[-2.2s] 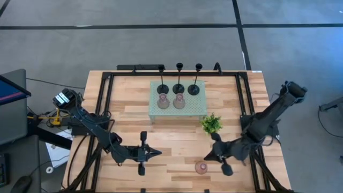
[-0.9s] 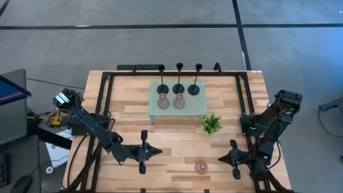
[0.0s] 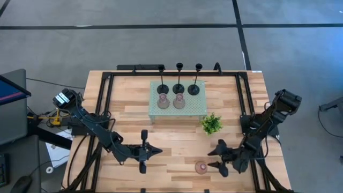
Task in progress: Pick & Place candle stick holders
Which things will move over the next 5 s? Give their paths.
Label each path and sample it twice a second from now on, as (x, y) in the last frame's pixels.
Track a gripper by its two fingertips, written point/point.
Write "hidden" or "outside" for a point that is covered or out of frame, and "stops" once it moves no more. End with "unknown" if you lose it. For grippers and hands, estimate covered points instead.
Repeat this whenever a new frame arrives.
robot's left gripper: (162, 150)/(162, 151) (162, 150)/(162, 151) (162, 150)/(162, 151) (162, 150)/(162, 151) (162, 150)/(162, 151) (162, 150)/(162, 151) (162, 150)/(162, 151) (162, 150)/(162, 151) (174, 154)/(173, 154) (177, 159)/(177, 159) (178, 156)/(178, 156)
robot's right gripper: (208, 165)/(208, 156) (207, 170)/(206, 157) (204, 167)/(204, 157) (200, 170)/(200, 160) (201, 169)/(202, 160) (201, 171)/(202, 162) (201, 169)/(202, 161) (205, 175)/(206, 167) (209, 171)/(210, 163) (209, 165)/(209, 165) (208, 163)/(208, 163)

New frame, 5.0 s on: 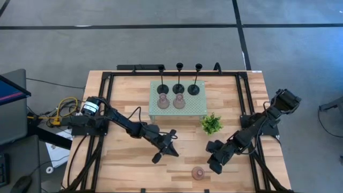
pink glass candlestick holder: (198, 173) (198, 173) (196, 174) (194, 175) (193, 176) (195, 175) (195, 175) (196, 168) (192, 153) (191, 149) (191, 149)
robot's left gripper: (178, 156)/(178, 156) (178, 156)/(178, 156) (179, 157)/(178, 157) (178, 165)/(178, 165) stops
robot's right gripper: (208, 163)/(208, 163) (206, 160)/(206, 160) (207, 162)/(207, 162) (205, 171)/(205, 171) (200, 179)/(200, 179) (197, 180)/(197, 180) (198, 176)/(198, 176) (198, 166)/(198, 166) (193, 151)/(193, 151) (193, 146)/(193, 146) (205, 149)/(205, 149)

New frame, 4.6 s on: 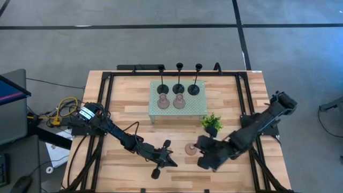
robot's right gripper: (195, 146)/(195, 146) (207, 149)/(207, 149) (205, 152)/(205, 152) (201, 154)/(201, 154) (199, 156)/(199, 151) (198, 162)/(198, 156) (194, 161)/(195, 157) (194, 159)/(195, 156) (193, 157)/(194, 154) (193, 156)/(194, 154) (194, 153)/(194, 153)

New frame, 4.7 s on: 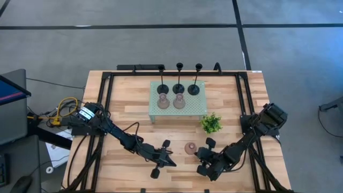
pink glass candlestick holder: (191, 148) (191, 148) (191, 148) (191, 148) (191, 148) (192, 141) (194, 123) (195, 108) hidden hidden hidden
robot's left gripper: (176, 166)/(176, 166) (176, 166)/(176, 166) (176, 166)/(176, 166) (176, 166)/(176, 166) (176, 166)/(176, 166) (173, 171)/(173, 171) (165, 177)/(165, 178) (162, 176)/(162, 176) stops
robot's right gripper: (194, 154)/(194, 154) (194, 153)/(194, 152) (191, 155)/(195, 147) (187, 149)/(192, 139) (187, 146)/(191, 140) (188, 147)/(190, 142) (187, 133)/(190, 128) (190, 105)/(193, 100) (193, 100)/(196, 96) (192, 96)/(195, 92) (191, 97)/(194, 93)

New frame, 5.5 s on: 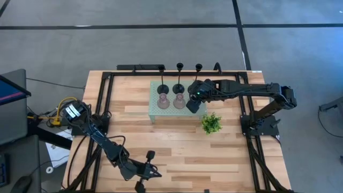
robot's left gripper: (161, 176)/(161, 176) (161, 176)/(161, 176) (161, 176)/(161, 176) (161, 176)/(161, 176) (161, 176)/(161, 176) (163, 174)/(163, 174) (164, 173)/(163, 173) (164, 173)/(164, 173) (150, 173)/(150, 173) (141, 164)/(141, 164) (130, 171)/(130, 171)
robot's right gripper: (190, 99)/(194, 95) (193, 100)/(196, 96) (193, 102)/(197, 96) (191, 99)/(195, 92) (197, 99)/(201, 92) (204, 105)/(204, 105) (206, 115)/(206, 115) (206, 135)/(206, 135) (214, 134)/(214, 134) (213, 135)/(213, 135) (212, 137)/(212, 137)

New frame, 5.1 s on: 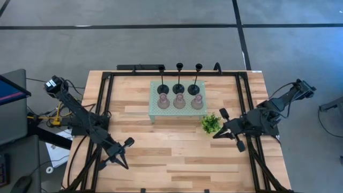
robot's left gripper: (128, 169)/(128, 169) (123, 162)/(123, 162) (123, 162)/(123, 162) (123, 162)/(123, 162) (123, 162)/(123, 162) (123, 162)/(123, 162) (123, 162)/(123, 162) (123, 162)/(123, 162) (123, 162)/(123, 162) (123, 162)/(123, 162) (125, 159)/(125, 160)
robot's right gripper: (214, 138)/(214, 138) (220, 135)/(220, 135) (236, 127)/(236, 127) (238, 126)/(238, 126) (229, 130)/(229, 130) (223, 135)/(223, 135) (225, 140)/(225, 140) (220, 134)/(220, 134) (214, 117)/(214, 117) stops

